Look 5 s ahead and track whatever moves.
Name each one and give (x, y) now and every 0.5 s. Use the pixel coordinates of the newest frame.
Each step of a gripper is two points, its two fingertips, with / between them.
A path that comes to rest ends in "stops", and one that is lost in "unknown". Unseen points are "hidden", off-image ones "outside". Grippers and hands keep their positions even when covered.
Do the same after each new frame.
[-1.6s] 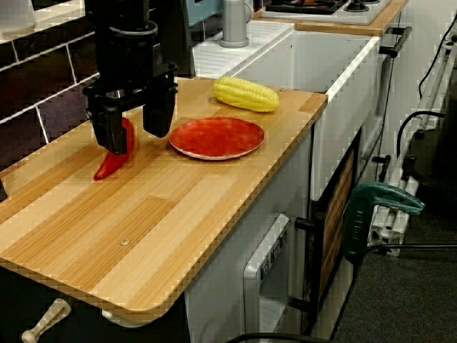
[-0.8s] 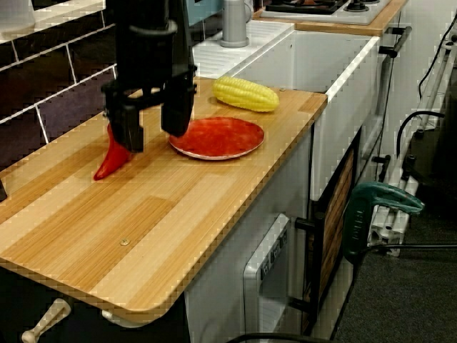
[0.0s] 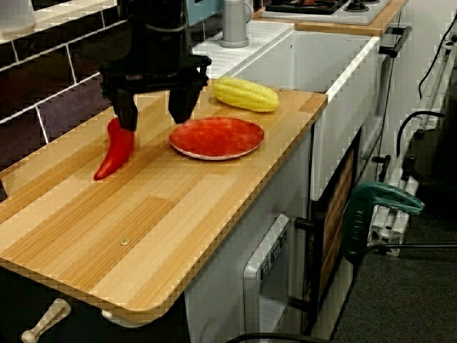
red chili pepper: (118, 147) (118, 147) (118, 147) (118, 147) (118, 147) (118, 147) (118, 147) (122, 149) (129, 151) (143, 129) (165, 117)
black robot gripper: (129, 129)/(180, 121) (112, 130)/(164, 123) (96, 131)/(148, 126) (88, 132)/(140, 127) (84, 133)/(137, 126) (91, 141)/(143, 135) (98, 150)/(148, 143) (106, 155)/(149, 149) (114, 159)/(147, 153) (126, 136)/(161, 130) (147, 123)/(183, 116)

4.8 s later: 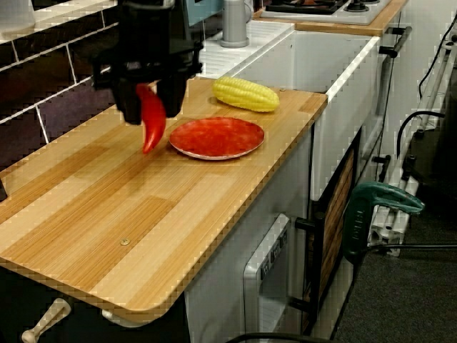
red chili pepper: (151, 116) (185, 118) (219, 119) (228, 123) (221, 129) (215, 134) stops
black robot gripper: (134, 123)/(170, 116) (167, 123)/(201, 115) (200, 123)/(233, 115) (209, 127)/(242, 118) (202, 132)/(236, 123) (197, 134)/(232, 124) (202, 124)/(237, 109) (208, 114)/(242, 94) (218, 96)/(253, 76) (236, 86)/(267, 66) (245, 88)/(271, 70)

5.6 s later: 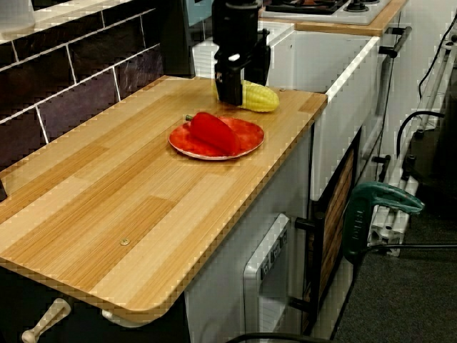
yellow corn cob: (246, 94) (221, 87) (196, 80) (171, 72) (134, 104) (105, 141) (115, 156) (126, 172) (126, 176) (123, 177) (121, 178)
black robot gripper: (231, 104)/(255, 87) (203, 99)/(229, 83) (174, 95)/(204, 78) (145, 90)/(179, 74) (107, 124)/(144, 104) (77, 161)/(117, 138) (89, 177)/(129, 152) (101, 193)/(141, 166) (106, 187)/(145, 156) (109, 175)/(148, 140) (129, 161)/(168, 128)

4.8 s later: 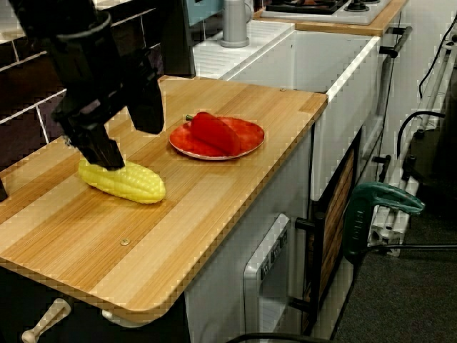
red chili pepper: (215, 134) (215, 134) (215, 134) (214, 134) (214, 134) (213, 134) (207, 129) (193, 116) (180, 103) (196, 97) (204, 94)
black robot gripper: (111, 167)/(149, 131) (157, 153)/(197, 124) (203, 139)/(244, 117) (217, 137)/(259, 119) (209, 143)/(250, 127) (201, 150)/(242, 135) (194, 148)/(232, 134) (187, 134)/(219, 121) (181, 119)/(206, 107) (196, 112)/(221, 103) (204, 109)/(228, 102)

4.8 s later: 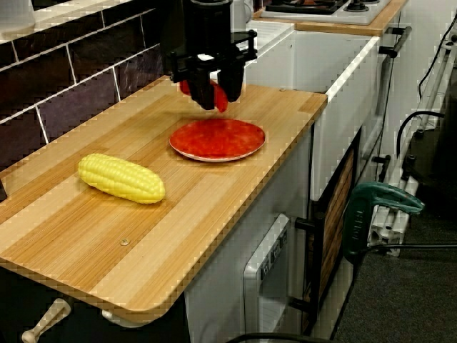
red chili pepper: (205, 93) (202, 97) (200, 100) stops
red plate: (218, 139) (218, 139) (219, 140) (223, 143) (226, 145) stops
black robot gripper: (206, 108)/(230, 100) (203, 111)/(225, 104) (200, 113)/(224, 105) (197, 111)/(227, 100) (194, 109)/(229, 95) (186, 110)/(226, 93) (159, 122)/(199, 103) (129, 141)/(169, 120) (96, 165)/(136, 140) (100, 176)/(139, 150) (106, 182)/(143, 155)

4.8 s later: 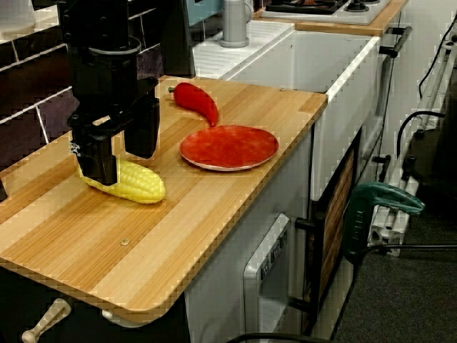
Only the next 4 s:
yellow corn cob: (121, 178) (129, 167) (137, 156) (168, 128) (214, 88) (219, 107) (225, 126) (229, 141) (228, 141)
black robot gripper: (103, 183)/(141, 156) (110, 180)/(146, 153) (118, 177)/(152, 150) (146, 151)/(180, 127) (189, 111)/(224, 90) (197, 125)/(233, 106) (205, 138)/(241, 122) (212, 148)/(249, 133) (217, 142)/(254, 125)

